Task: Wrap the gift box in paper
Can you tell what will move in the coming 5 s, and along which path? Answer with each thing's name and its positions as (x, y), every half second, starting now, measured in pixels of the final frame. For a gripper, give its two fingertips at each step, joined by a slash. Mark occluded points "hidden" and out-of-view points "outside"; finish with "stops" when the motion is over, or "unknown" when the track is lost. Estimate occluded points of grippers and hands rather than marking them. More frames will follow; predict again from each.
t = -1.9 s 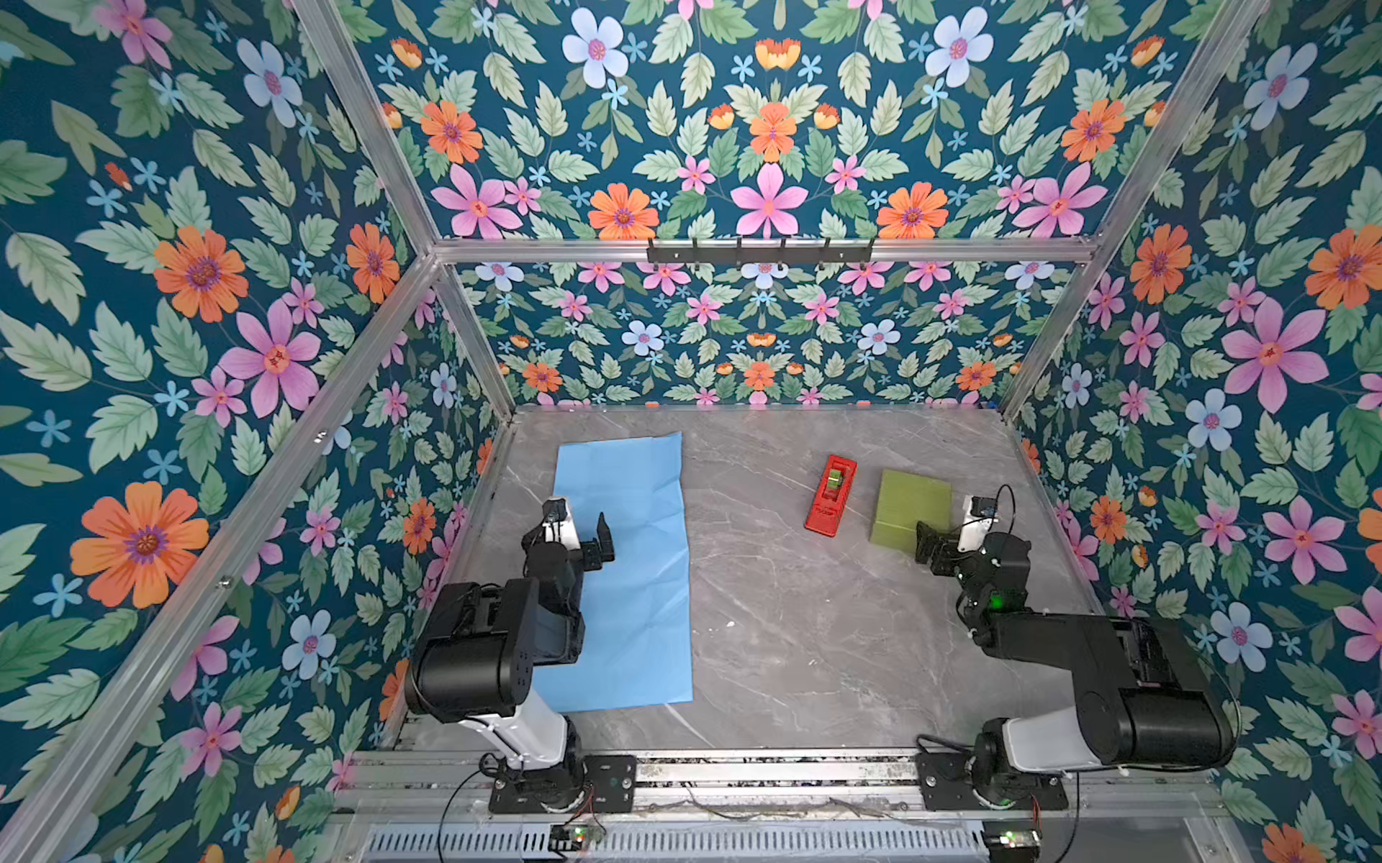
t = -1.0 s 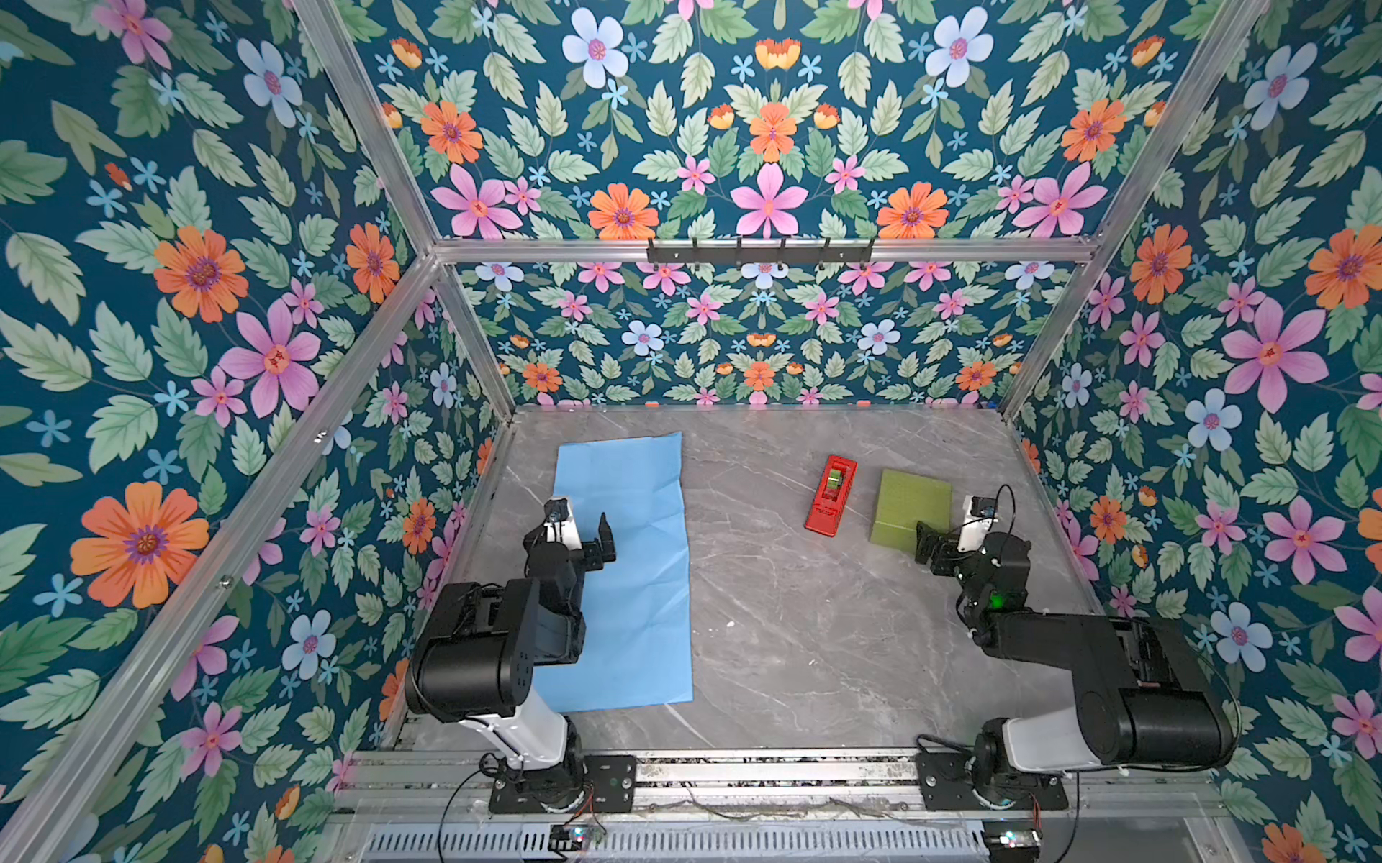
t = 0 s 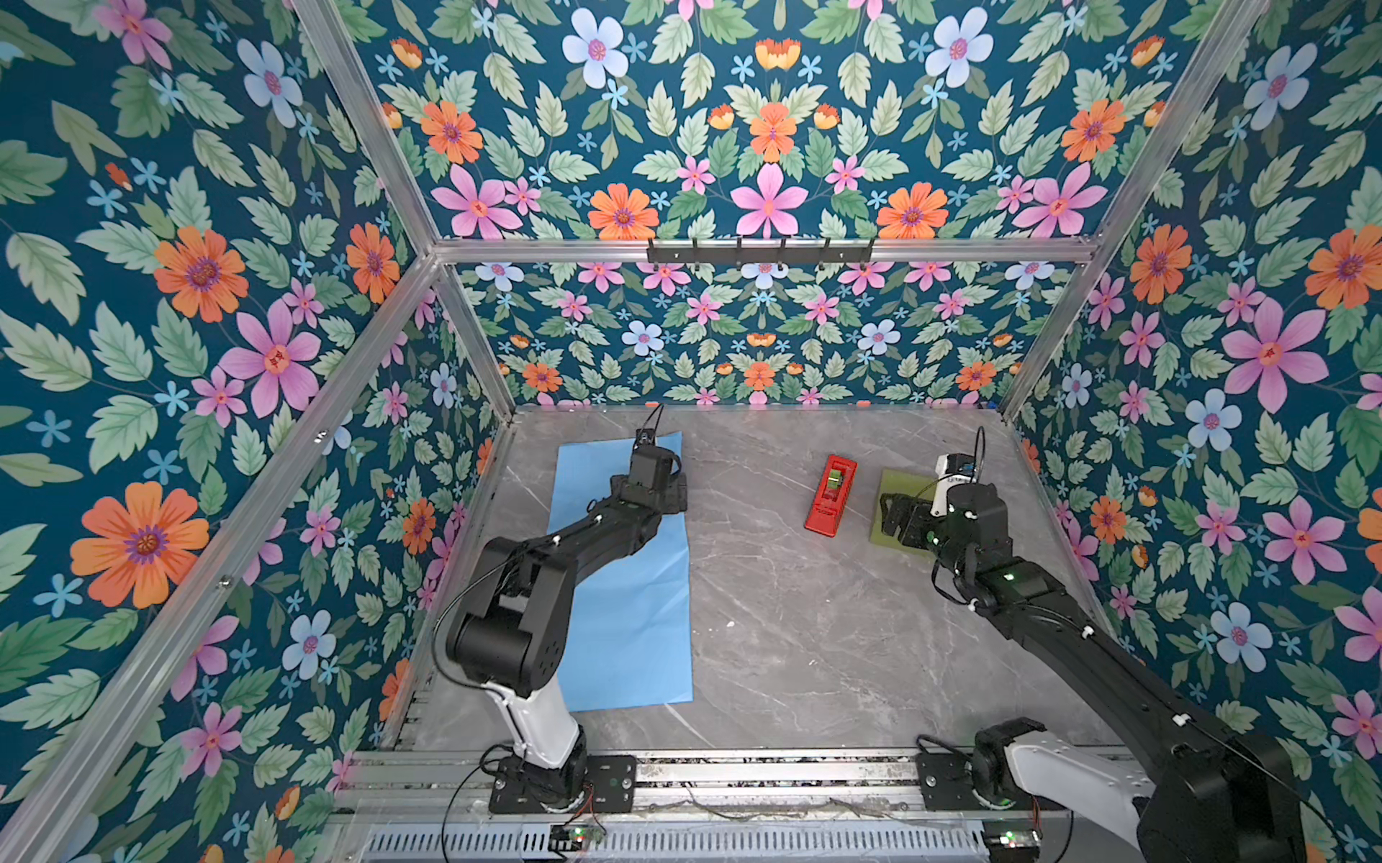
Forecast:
blue wrapping paper: (613, 572) (613, 572) (605, 578) (659, 595) (723, 626) (730, 632) (742, 618) stops
robot's left gripper: (630, 483)/(673, 482) (660, 475)/(686, 477) (683, 487)/(684, 488) (773, 558)/(773, 558) (835, 659)/(835, 659) (836, 683)/(836, 683) (854, 677)/(854, 678) (860, 607)/(868, 653) (861, 511)/(893, 518) (875, 499)/(905, 499) (883, 507)/(912, 506)
robot's right gripper: (884, 498)/(930, 508) (871, 506)/(916, 517) (873, 502)/(919, 513) (923, 480)/(969, 503) (909, 494)/(951, 516) (904, 502)/(946, 523) (902, 498)/(945, 518) (935, 485)/(978, 511) (931, 501)/(959, 527) (934, 501)/(958, 527) (925, 508)/(944, 532)

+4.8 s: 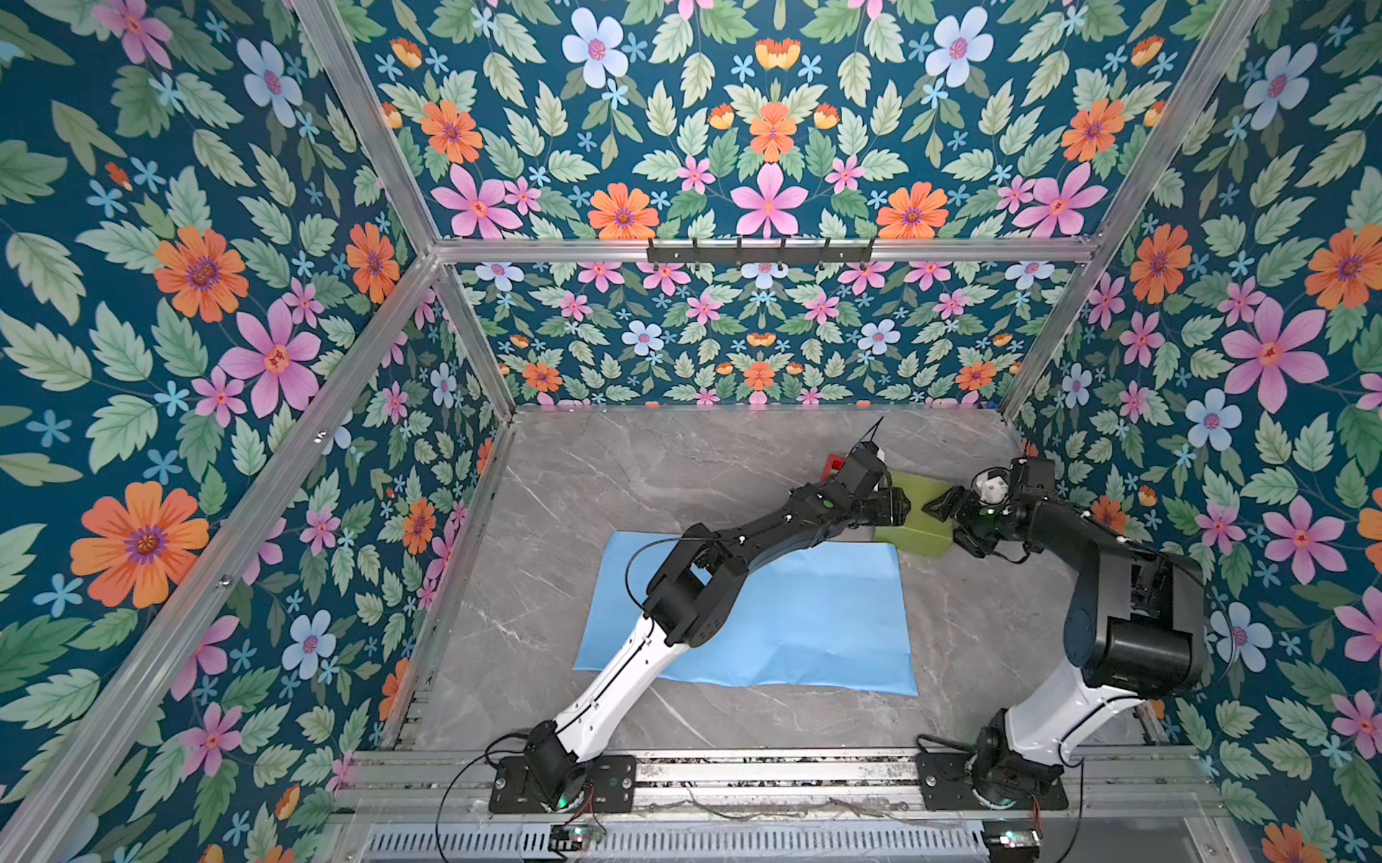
olive green gift box: (916, 513) (921, 504) (896, 522) (822, 572) (761, 596) (740, 599) (743, 601) (745, 602) (744, 602) stops
robot's left gripper: (880, 505)/(910, 505) (890, 500)/(917, 497) (877, 511)/(905, 509) (786, 584)/(815, 582) (716, 605)/(745, 600) (705, 606)/(735, 601) (711, 605)/(742, 601) (702, 604)/(739, 598) (710, 604)/(744, 597) (706, 598)/(741, 591) (702, 594)/(737, 587)
robot's right gripper: (926, 508)/(947, 533) (931, 503)/(948, 525) (919, 511)/(936, 531) (824, 585)/(849, 598) (759, 588)/(785, 597) (749, 594)/(775, 601) (756, 607)/(783, 615) (752, 605)/(787, 613) (757, 612)/(790, 620) (746, 607)/(776, 616) (741, 604)/(770, 613)

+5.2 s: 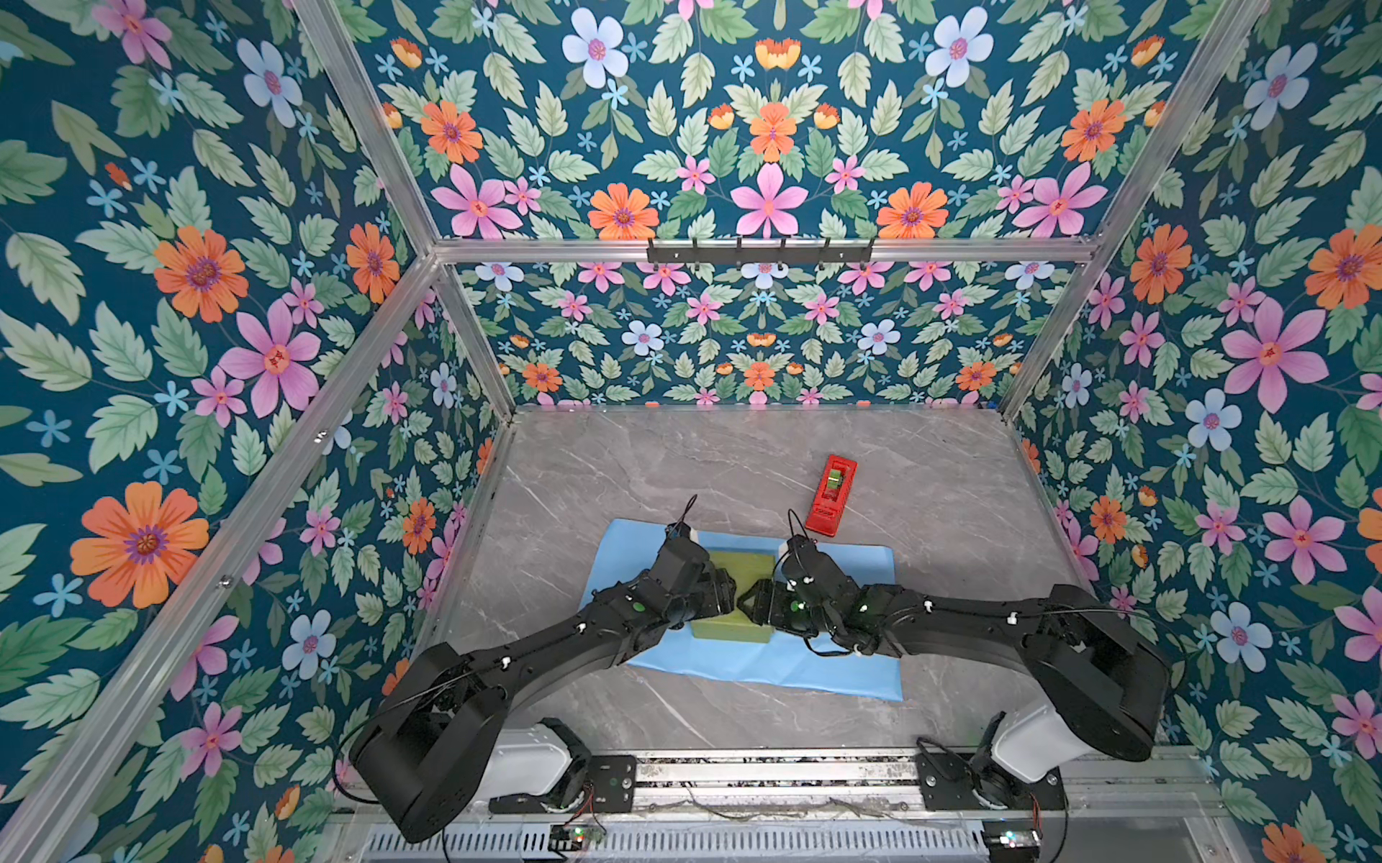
blue wrapping paper: (739, 608) (739, 608) (734, 606) (736, 606) (736, 606) (736, 606) (735, 605) (765, 614) stops
olive green gift box: (732, 595) (732, 595) (730, 593) (732, 593) (732, 593) (732, 593) (730, 592) (763, 600) stops
robot's left gripper: (699, 593)/(735, 587) (702, 589)/(738, 583) (698, 589)/(736, 582) (694, 575)/(738, 568) (630, 555)/(678, 540) (624, 583)/(662, 561) (628, 596)/(664, 574) (657, 616)/(691, 597) (666, 586)/(701, 569) (678, 579)/(712, 564) (679, 576)/(713, 562)
robot's right gripper: (739, 604)/(769, 612) (740, 604)/(769, 613) (735, 602)/(766, 611) (743, 596)/(783, 605) (798, 582)/(838, 594) (802, 605)/(836, 620) (801, 595)/(829, 611) (845, 588)/(876, 606) (879, 586)/(924, 605) (906, 620)/(955, 651) (903, 642)/(946, 672)

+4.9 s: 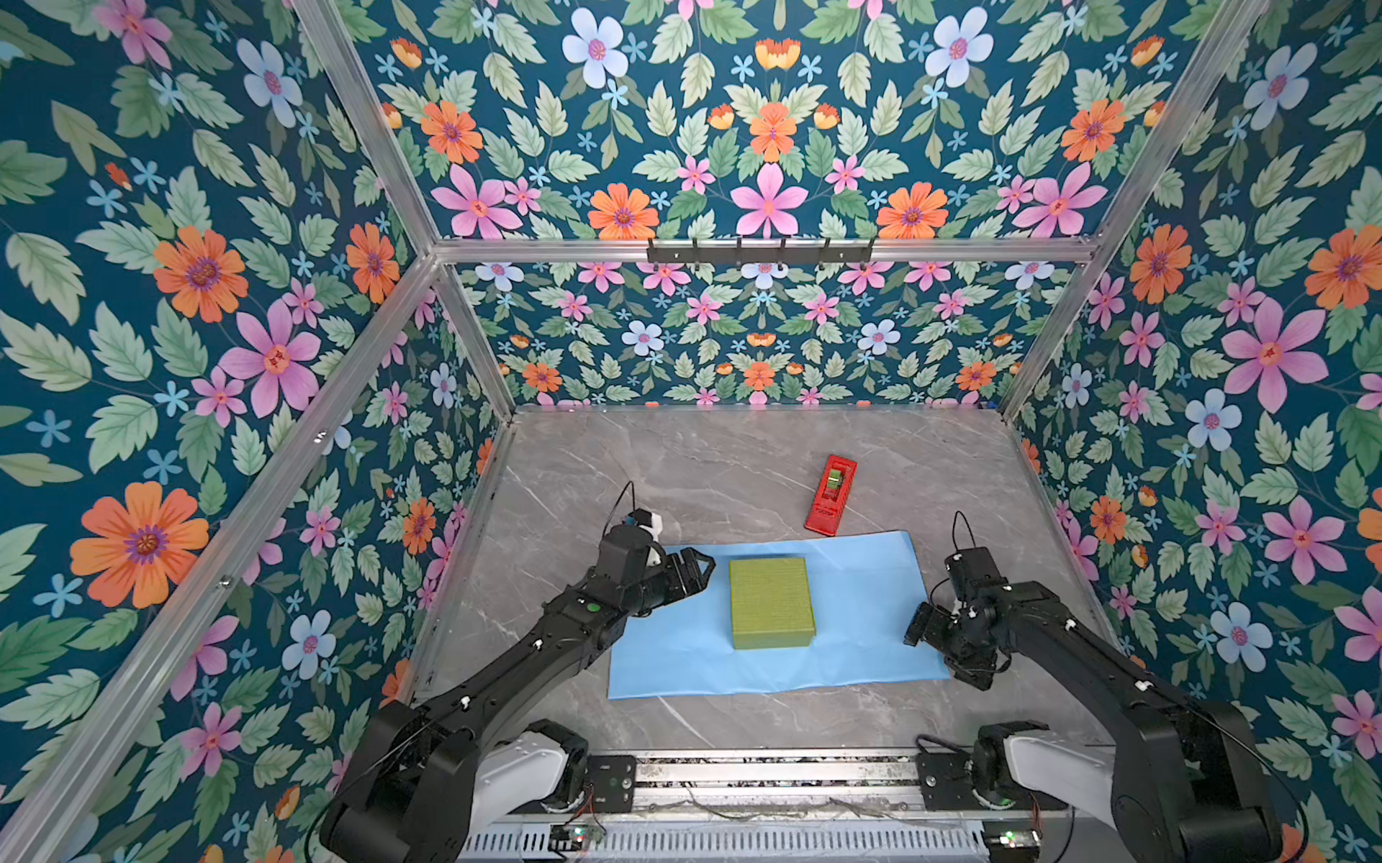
blue wrapping paper: (773, 617) (770, 616) (769, 615) (766, 614) (756, 612) (741, 611) stops
robot's left gripper: (679, 576)/(713, 563) (681, 574)/(715, 560) (682, 574)/(717, 561) (686, 572)/(720, 560) (720, 564)/(755, 554) (768, 557)/(803, 546) (795, 560)/(812, 555) (793, 566)/(794, 566) (783, 567)/(784, 567) (791, 565)/(792, 564) (797, 556)/(798, 556)
robot's right gripper: (905, 642)/(951, 674) (890, 617)/(924, 643) (896, 611)/(923, 631) (915, 627)/(919, 630) (879, 617)/(880, 617) (816, 621)/(816, 621) (795, 623)/(795, 623) (781, 624)/(802, 619) (811, 615)/(841, 610) (835, 677)/(873, 664) (830, 674)/(858, 663)

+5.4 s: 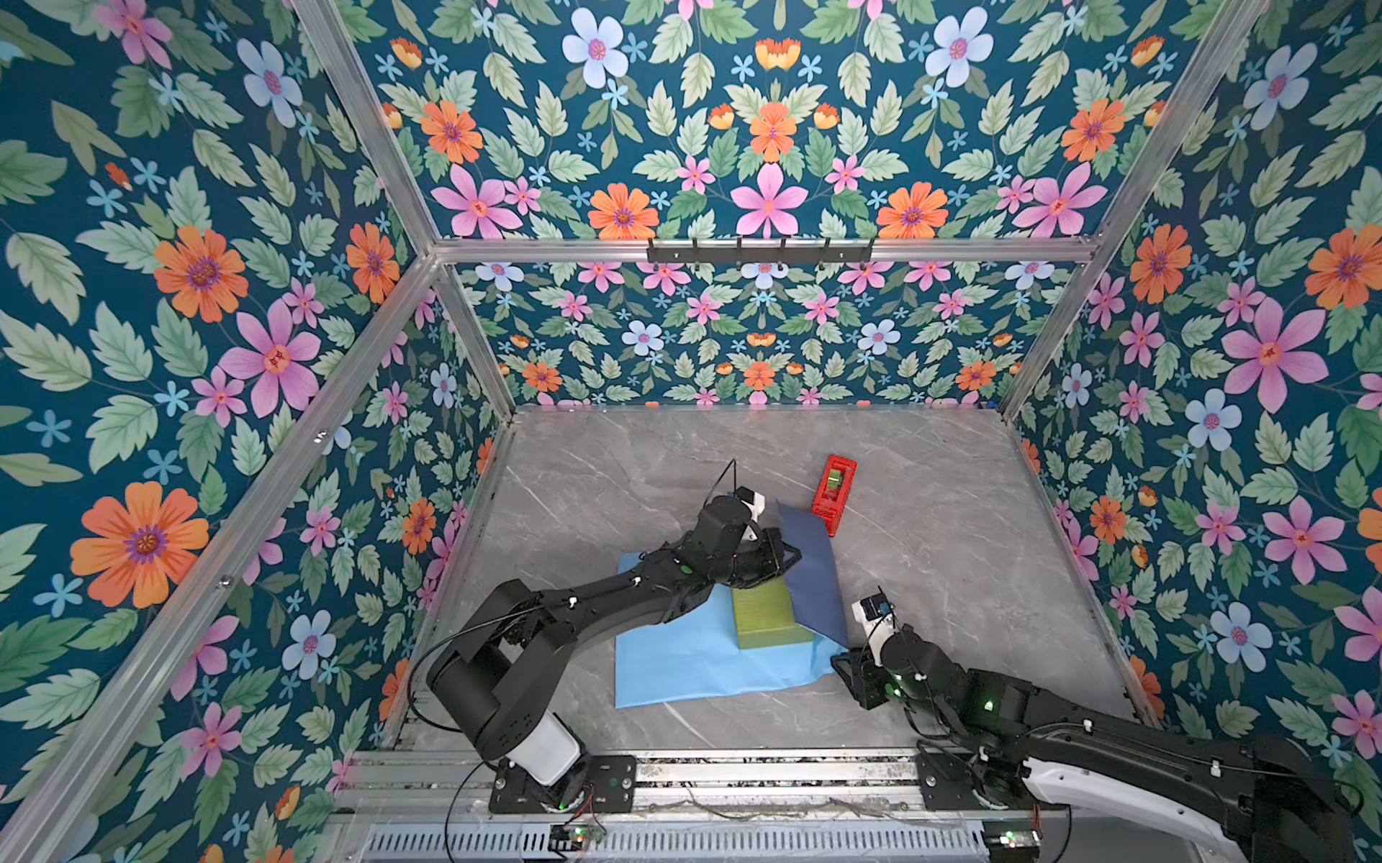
robot's left gripper: (799, 554)/(800, 554) (792, 557)/(792, 557) (783, 563)/(783, 563) (770, 575)/(770, 574) (757, 581)/(758, 581) (752, 585)/(752, 585) (745, 591)/(745, 591) (721, 597)/(743, 590) (733, 604)/(756, 596) stops
robot's right gripper: (831, 663)/(849, 656) (849, 658)/(852, 657) (847, 662)/(865, 657) (831, 648)/(865, 641) (812, 585)/(846, 595) (796, 575)/(826, 582) (793, 584)/(821, 590) (791, 588)/(817, 594) (789, 589)/(814, 594) (787, 604)/(813, 610) (801, 593)/(833, 600)

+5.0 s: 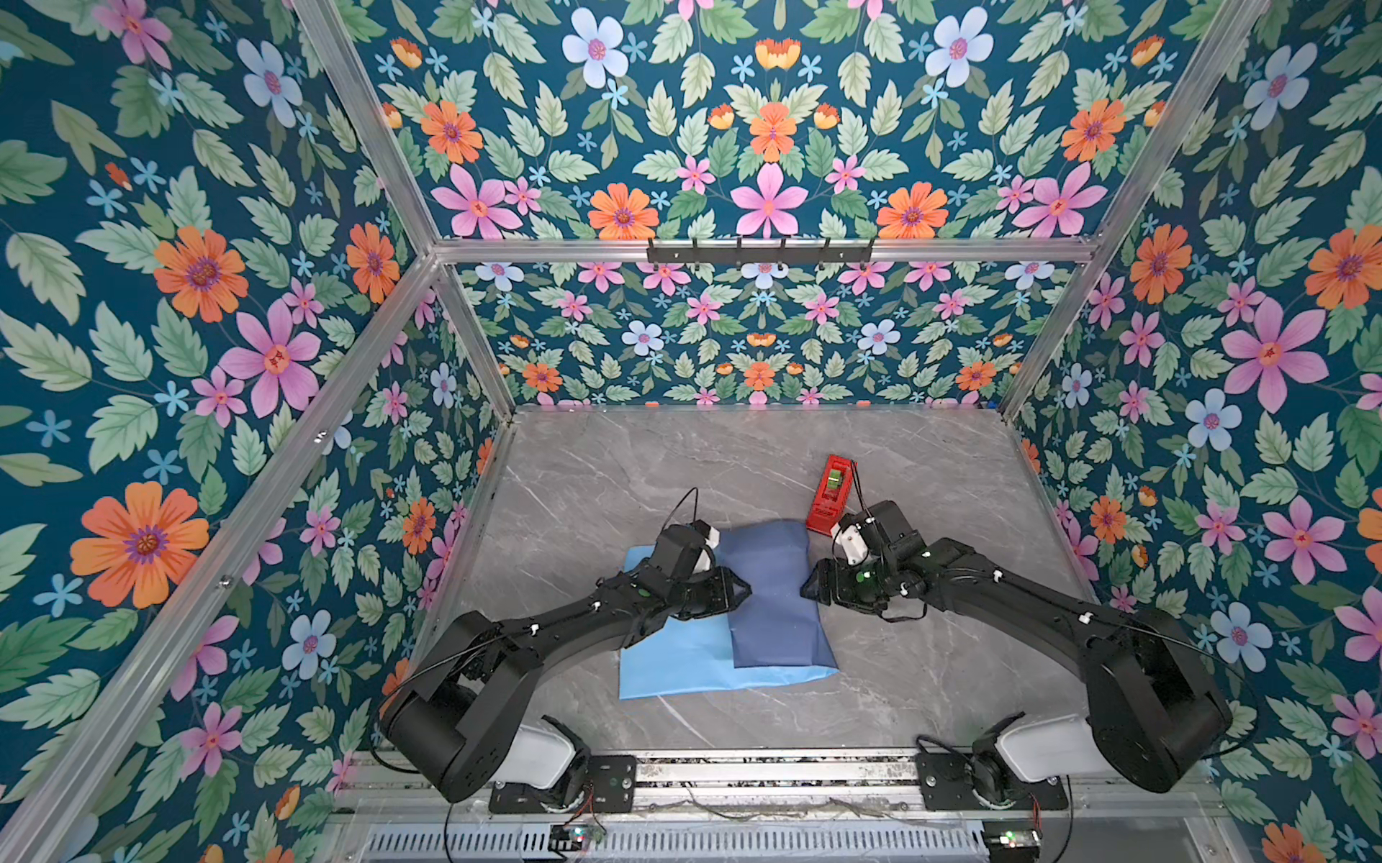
robot's left gripper: (734, 594)/(747, 590) (725, 592)/(748, 585) (734, 611)/(763, 602) (739, 605)/(756, 600) (740, 604)/(753, 600) (742, 603)/(754, 599) (742, 602)/(754, 598) (742, 601)/(754, 598) (720, 597)/(751, 589) (631, 629)/(665, 609) (613, 672)/(651, 646)

